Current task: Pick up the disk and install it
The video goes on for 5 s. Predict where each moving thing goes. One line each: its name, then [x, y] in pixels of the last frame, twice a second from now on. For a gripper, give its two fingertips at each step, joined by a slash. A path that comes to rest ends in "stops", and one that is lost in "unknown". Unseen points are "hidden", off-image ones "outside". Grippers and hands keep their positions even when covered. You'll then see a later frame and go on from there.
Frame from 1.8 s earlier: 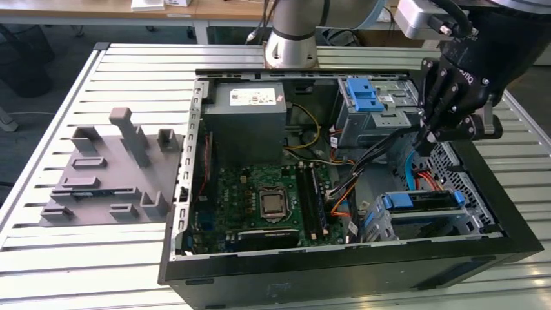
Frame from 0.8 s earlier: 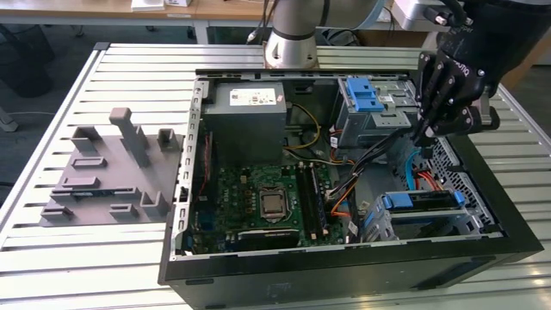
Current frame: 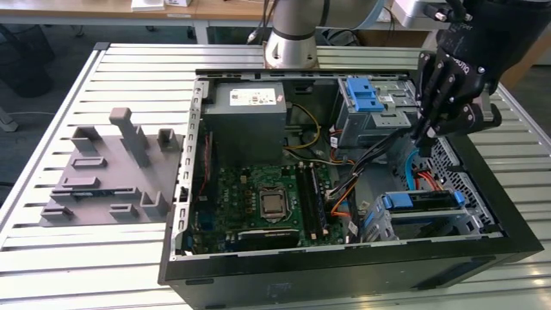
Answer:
gripper: [420, 139]/[422, 144] [419, 142]/[424, 150] [420, 147]/[425, 155] [422, 151]/[427, 159] [422, 156]/[427, 163] [421, 161]/[423, 165] [418, 159]/[420, 162] [415, 154]/[416, 157] [415, 156]/[416, 159] [415, 163]/[416, 167] [413, 163]/[415, 167]

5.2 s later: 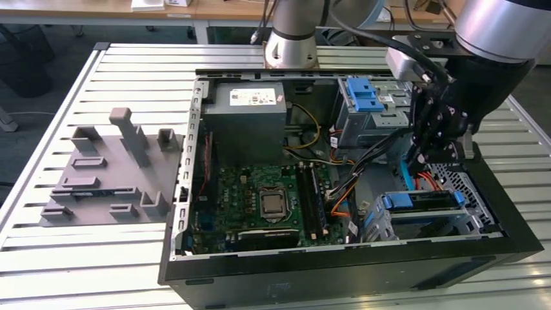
gripper: [413, 163]/[414, 167] [417, 169]/[419, 172] [418, 175]/[420, 179] [418, 176]/[420, 180] [419, 179]/[421, 183] [420, 184]/[422, 187] [421, 186]/[422, 190] stops

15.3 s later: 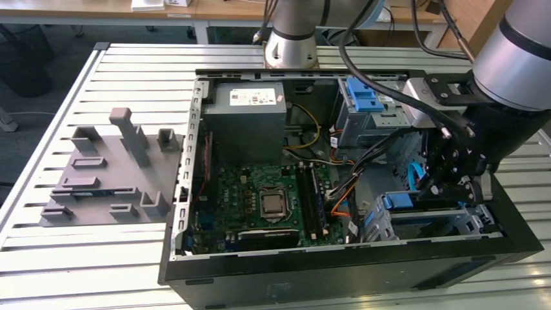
gripper: [426, 190]/[427, 194] [425, 191]/[427, 194] [425, 192]/[426, 195] [425, 192]/[426, 196] [425, 192]/[426, 196] [424, 190]/[427, 198] [422, 186]/[429, 201] [421, 182]/[431, 204] stops

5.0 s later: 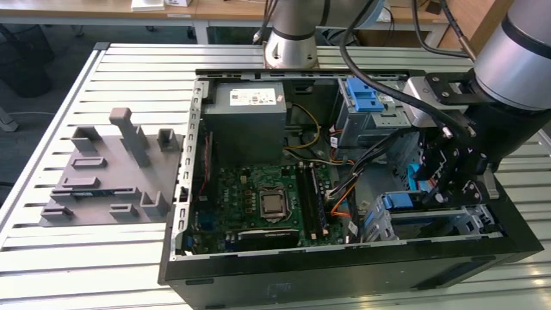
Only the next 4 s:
gripper: [422, 179]/[432, 202] [422, 179]/[432, 201] [422, 179]/[432, 201] [423, 185]/[431, 203] [425, 191]/[429, 200] stops

